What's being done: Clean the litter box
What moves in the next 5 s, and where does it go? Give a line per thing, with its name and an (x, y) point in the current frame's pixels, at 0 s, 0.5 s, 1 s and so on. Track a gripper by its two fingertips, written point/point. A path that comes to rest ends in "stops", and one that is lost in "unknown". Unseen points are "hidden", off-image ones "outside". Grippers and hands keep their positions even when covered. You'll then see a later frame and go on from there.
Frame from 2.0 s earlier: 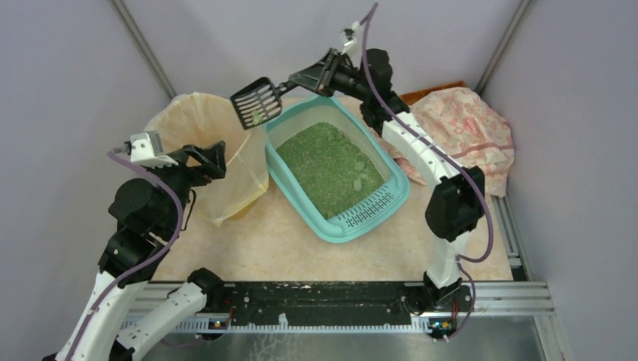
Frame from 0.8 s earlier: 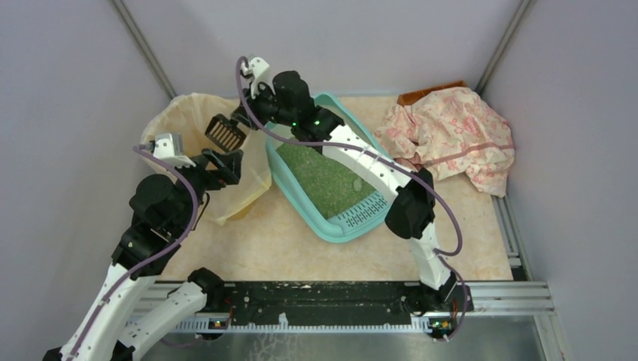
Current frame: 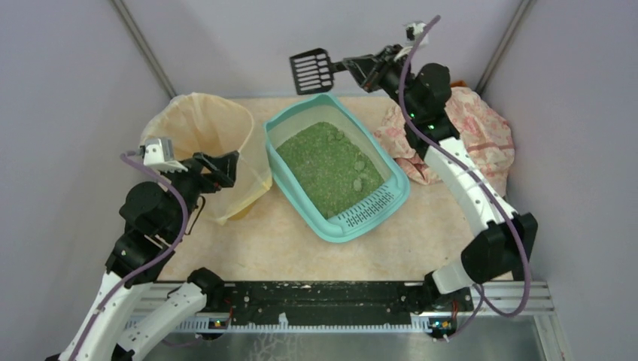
black slotted litter scoop: (319, 70) (335, 126) hidden hidden hidden (341, 155) (329, 160) (318, 172) (332, 172) (333, 162) (341, 155)
large green litter clump: (359, 166) (359, 166) hidden hidden hidden hidden hidden hidden hidden (321, 166) (329, 158)
robot's left gripper: (208, 154)/(237, 151) (230, 157)/(256, 156) (232, 158)/(257, 158) (233, 158)/(259, 158) (235, 159)/(261, 160) (236, 160)/(261, 160) (239, 160)/(263, 161) (241, 161)/(265, 162) (243, 161)/(266, 162) stops
robot's right gripper: (342, 59)/(345, 59) (339, 111)/(343, 109) (346, 138)/(349, 136) (341, 149)/(344, 147) (333, 144)/(337, 142) (339, 133)/(342, 132) (334, 139)/(336, 139) (324, 156)/(326, 156) (342, 153)/(345, 154) (350, 143)/(352, 144) (360, 139)/(361, 140)

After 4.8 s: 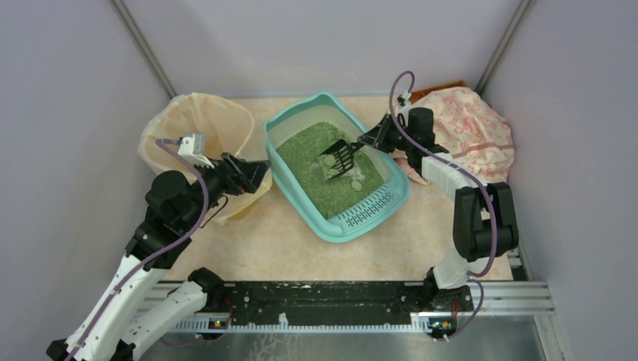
black slotted litter scoop: (340, 158) (344, 150) (345, 148) (337, 152) (338, 147) (318, 122) (281, 103) (245, 106) (228, 126) (215, 135) (219, 106)
large green litter clump: (328, 161) (330, 152) (331, 150) (322, 154) (322, 149) (300, 125) (263, 107) (229, 111) (216, 139) hidden hidden
small green litter clump: hidden (332, 164) (334, 161) (325, 165) (326, 160) (306, 136) (271, 120) (237, 123) (227, 145) hidden hidden
robot's left gripper: (246, 160)/(269, 161) (247, 161)/(269, 161) (249, 161)/(271, 162) (250, 162)/(271, 162) (246, 162)/(268, 162) (223, 145)/(248, 147) (212, 155)/(236, 157) (215, 161)/(238, 163) (219, 163)/(243, 164) (228, 165)/(251, 165) (234, 166)/(257, 166)
robot's right gripper: (359, 138)/(361, 139) (368, 134)/(369, 135) (368, 132)/(369, 134) (352, 140)/(353, 142) (365, 132)/(366, 134) (344, 104)/(345, 106) (308, 81)/(309, 82) (269, 83)/(271, 84) (235, 98)/(238, 97) (211, 127)/(214, 124) (220, 103)/(223, 99)

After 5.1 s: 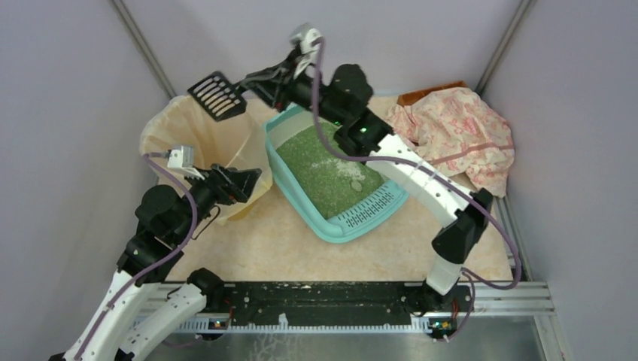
black slotted litter scoop: (221, 95) (302, 104) hidden (325, 121) (325, 127) (323, 131) (320, 130) (320, 132) (322, 141) (310, 152) (303, 158)
robot's right gripper: (243, 79)/(246, 76) (337, 80)/(341, 79) (319, 119)/(322, 118) (312, 118)/(314, 116) (312, 123)/(315, 121) (307, 128)/(309, 126) (316, 116)/(319, 114) (315, 115)/(318, 114) (329, 125)/(332, 124) (318, 141)/(320, 141) (311, 152)/(313, 152)

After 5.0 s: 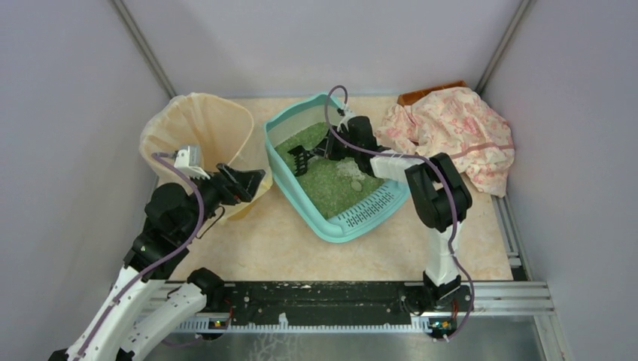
black slotted litter scoop: (303, 159) (311, 166) (319, 151) (338, 153) (343, 151) (344, 150) (339, 155) (340, 156) (343, 154) (346, 153) (339, 151)
robot's right gripper: (311, 152)/(313, 153) (322, 156)/(324, 157) (337, 141)/(339, 142) (362, 145)/(363, 146) (364, 145)/(364, 146) (370, 144)/(370, 145) (364, 146)/(365, 147) (364, 149)/(365, 150) (364, 147)/(364, 148) (369, 147)/(369, 148) (364, 142)/(365, 143)

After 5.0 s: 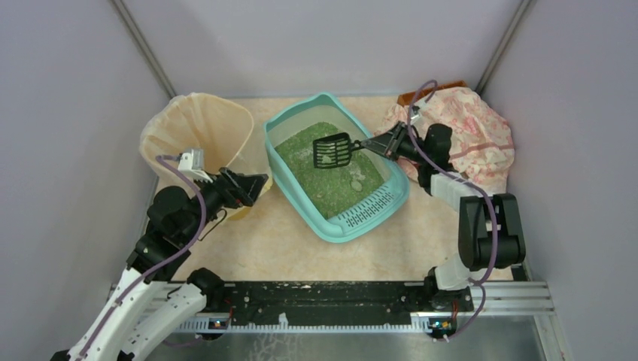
black slotted litter scoop: (338, 151) (326, 120) (280, 106) (236, 119) (213, 132) (207, 137) (289, 88) (333, 99) hidden (337, 121) (338, 127)
small green litter clump: (326, 159) (312, 130) (267, 119) (226, 134) hidden hidden hidden hidden hidden hidden hidden
robot's left gripper: (244, 174)/(266, 174) (239, 177)/(261, 178) (228, 177)/(251, 179) (220, 171)/(241, 177) (222, 171)/(243, 178) (222, 171)/(243, 178) (227, 173)/(246, 181) (243, 176)/(261, 183) (237, 174)/(256, 182) (228, 177)/(248, 184) (225, 177)/(245, 184)
robot's right gripper: (363, 142)/(363, 143) (356, 117)/(357, 118) (309, 90)/(310, 91) (257, 104)/(258, 105) (227, 118)/(229, 116) (217, 130)/(218, 127) (336, 65)/(338, 64) (336, 100)/(339, 99) (330, 118)/(332, 116) (322, 122)/(323, 119) (325, 135)/(327, 133)

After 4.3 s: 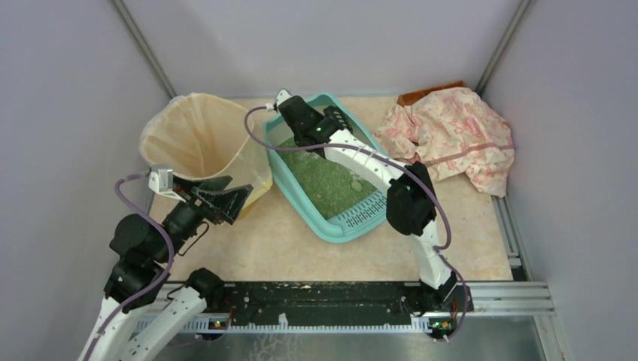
black slotted litter scoop: (336, 119) (338, 125) (339, 132) (333, 133) (331, 135) (318, 134) (306, 131) (299, 135) (301, 139) (304, 142) (305, 143)
robot's left gripper: (231, 176)/(250, 184) (224, 177)/(244, 185) (226, 177)/(246, 184) (232, 178)/(253, 186) (239, 177)/(258, 185) (242, 176)/(261, 184) (248, 175)/(267, 183) (251, 174)/(270, 182) (248, 176)/(267, 184) (247, 177)/(266, 185) (254, 176)/(273, 183)
robot's right gripper: (323, 119)/(325, 117) (325, 135)/(326, 133) (326, 130)/(327, 127) (321, 123)/(323, 121) (322, 121)/(325, 120) (320, 133)/(322, 132) (324, 177)/(324, 177) (303, 156)/(313, 150) (298, 141)/(311, 132) (296, 130)/(308, 124) (317, 137)/(332, 132)

